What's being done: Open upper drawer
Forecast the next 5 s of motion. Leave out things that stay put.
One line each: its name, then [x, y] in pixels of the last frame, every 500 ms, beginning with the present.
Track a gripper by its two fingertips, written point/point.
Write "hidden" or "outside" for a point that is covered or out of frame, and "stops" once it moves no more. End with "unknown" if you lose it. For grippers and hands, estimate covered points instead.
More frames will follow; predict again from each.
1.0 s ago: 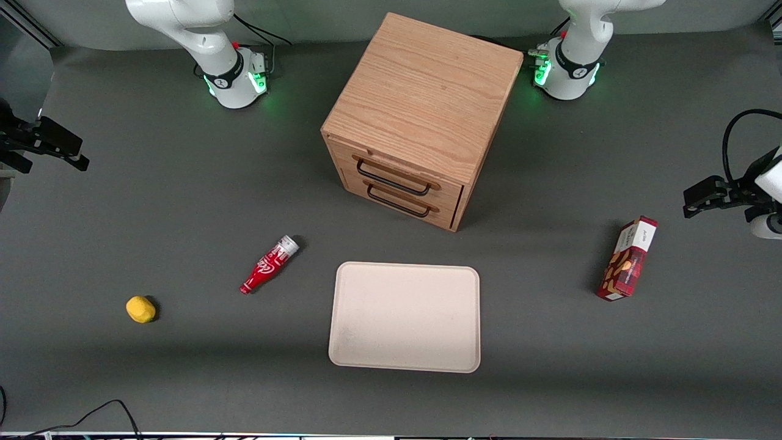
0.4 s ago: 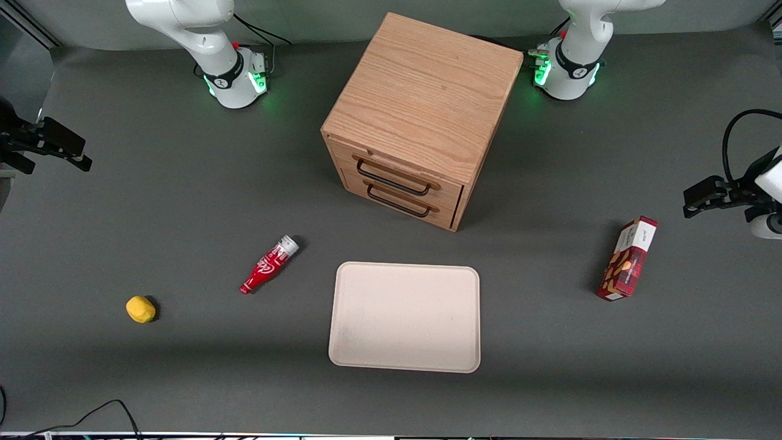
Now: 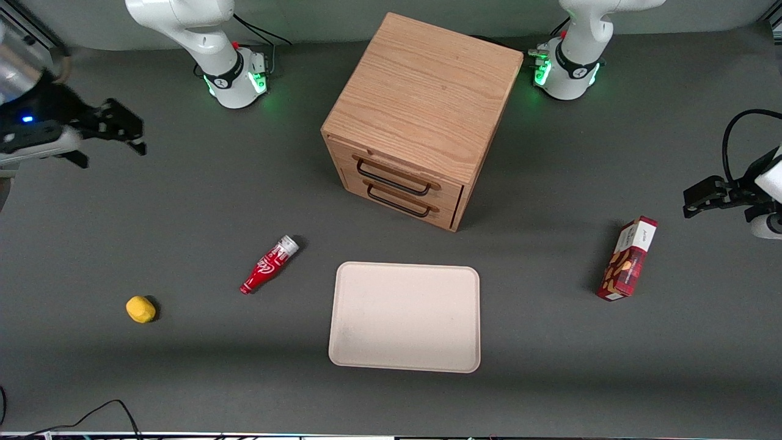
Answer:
wooden upper drawer with black handle: [414, 128] [414, 128] [414, 128] [414, 128] [414, 128] [414, 130] [412, 134] [410, 138] [404, 151] [396, 171] [390, 187]
gripper: [88, 164]/[141, 152] [205, 153]/[249, 127] [278, 178]/[314, 145] [331, 197]/[360, 163] [364, 210]/[389, 176] [368, 209]/[391, 176] [374, 211]/[396, 178] [365, 225]/[387, 192] [359, 233]/[380, 201] [339, 253]/[362, 220] [320, 283]/[345, 250]

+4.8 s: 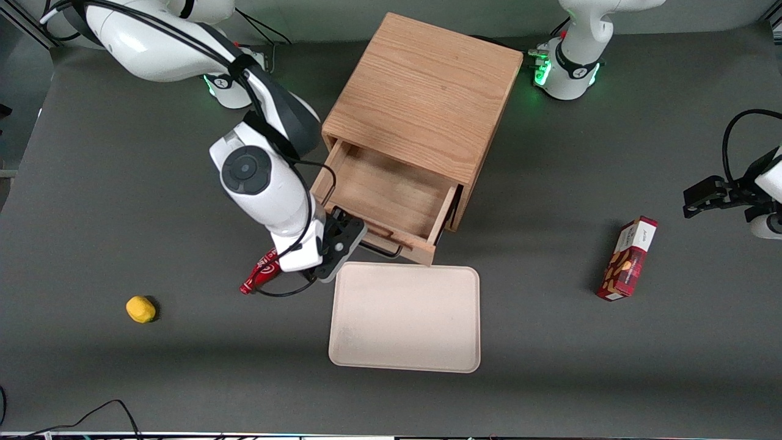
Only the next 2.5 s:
wooden upper drawer with black handle: [391, 183] [387, 192] [384, 201] [379, 212] stops
gripper: [326, 272]/[350, 239] [312, 298]/[338, 264] [319, 291]/[350, 261] [299, 262]/[337, 238] [108, 219]/[159, 202] outside/[45, 202]

